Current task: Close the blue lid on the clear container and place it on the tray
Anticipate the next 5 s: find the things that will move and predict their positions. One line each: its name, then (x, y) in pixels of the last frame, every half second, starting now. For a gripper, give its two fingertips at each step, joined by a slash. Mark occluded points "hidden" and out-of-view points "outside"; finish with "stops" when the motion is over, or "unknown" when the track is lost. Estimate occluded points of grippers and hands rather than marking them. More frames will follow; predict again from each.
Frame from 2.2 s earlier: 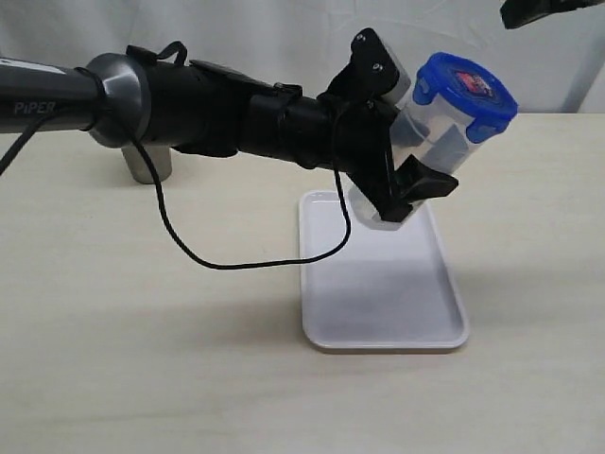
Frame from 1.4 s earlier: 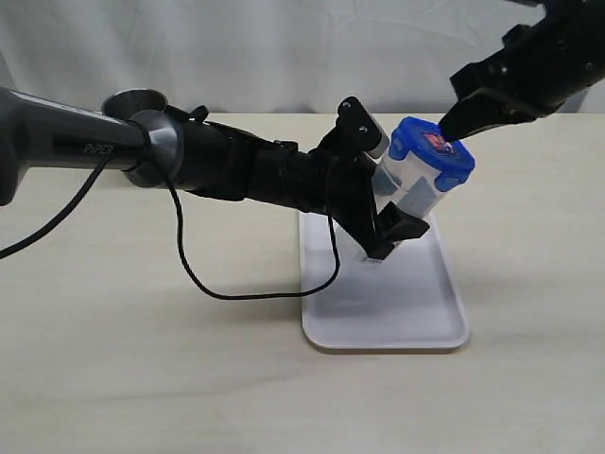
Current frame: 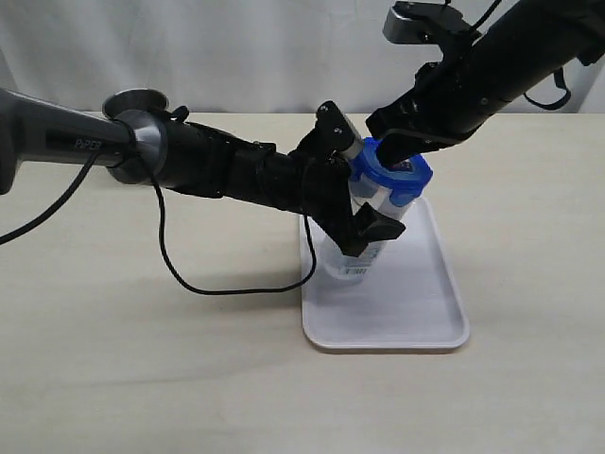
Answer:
clear container with blue lid: (372, 209) (364, 201) (368, 201) (360, 204) (357, 203) (361, 211) (364, 215) (371, 215) (383, 216) (395, 218) (431, 240)
robot's left gripper: (382, 182)/(408, 225) (383, 173)/(405, 216) (386, 176)/(405, 220) (382, 178)/(400, 222) (378, 175)/(397, 220) (385, 186)/(406, 227) (384, 187)/(406, 227) (376, 182)/(401, 230) (373, 179)/(398, 226) (387, 173)/(410, 220) (350, 158)/(372, 201)
robot's right gripper: (381, 165)/(384, 164) (422, 142)/(425, 141) (409, 156)/(424, 157) (385, 165)/(417, 168) (374, 162)/(403, 162) (351, 155)/(371, 153) (382, 161)/(385, 160) (382, 163)/(385, 163) (385, 166)/(388, 165) (450, 108)/(454, 107) (476, 138)/(529, 127)

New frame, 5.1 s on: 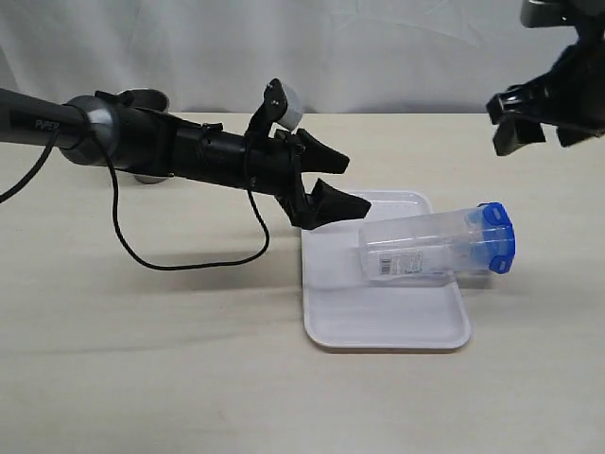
clear container with blue lid: (439, 244) (439, 244) (444, 246) (426, 242) (433, 236) (446, 230) (441, 227) stops
robot's left gripper: (350, 163)/(371, 208) (351, 207)/(359, 262) (381, 218)/(392, 283) (384, 219)/(396, 271) (375, 206)/(388, 256) (399, 246)/(399, 249) (368, 221)/(369, 223) (330, 167)/(331, 169) (224, 77)/(226, 78) outside/(26, 1) outside
robot's right gripper: (498, 150)/(560, 144) (476, 208)/(532, 210) (485, 205)/(534, 218) (450, 204)/(484, 218) (395, 159)/(424, 171) (345, 182)/(378, 185) (340, 136)/(372, 137) (407, 21)/(417, 18) (518, 8)/(523, 7) outside outside

